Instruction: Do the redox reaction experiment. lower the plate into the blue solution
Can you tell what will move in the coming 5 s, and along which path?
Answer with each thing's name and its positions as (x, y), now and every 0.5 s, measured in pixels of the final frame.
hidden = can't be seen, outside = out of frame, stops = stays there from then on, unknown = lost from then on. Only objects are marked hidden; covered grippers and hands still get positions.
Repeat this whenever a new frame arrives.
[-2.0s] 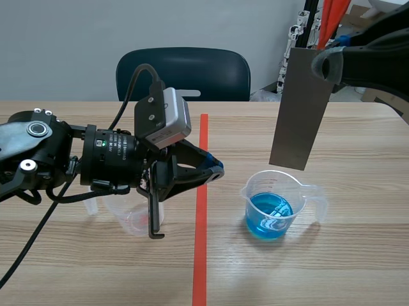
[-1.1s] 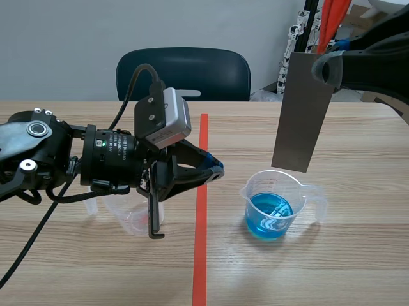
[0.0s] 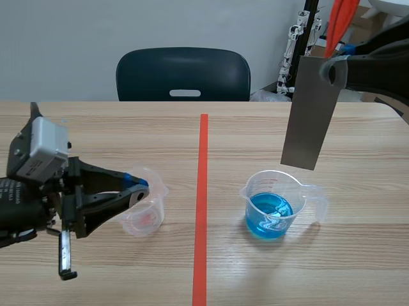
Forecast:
metal plate with red loop: (313, 105) (310, 105) (296, 118) (280, 135) (271, 149) (268, 159) (276, 135) (284, 127) (289, 136) (280, 154) (273, 177)
robot's left gripper: (140, 188) (80, 233) (69, 297) outside (76, 283) (62, 267) (77, 279) (83, 278) stops
robot's right gripper: (338, 68) (336, 71) (313, 86) (293, 110) (282, 130) (276, 137) (287, 103) (304, 90) (307, 109) (294, 137) (286, 162)

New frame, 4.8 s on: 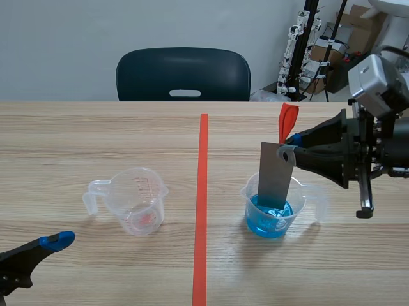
metal plate with red loop: (276, 168) (269, 186) (272, 189) stops
robot's right gripper: (290, 149) (282, 172) (282, 171) (285, 168) stops

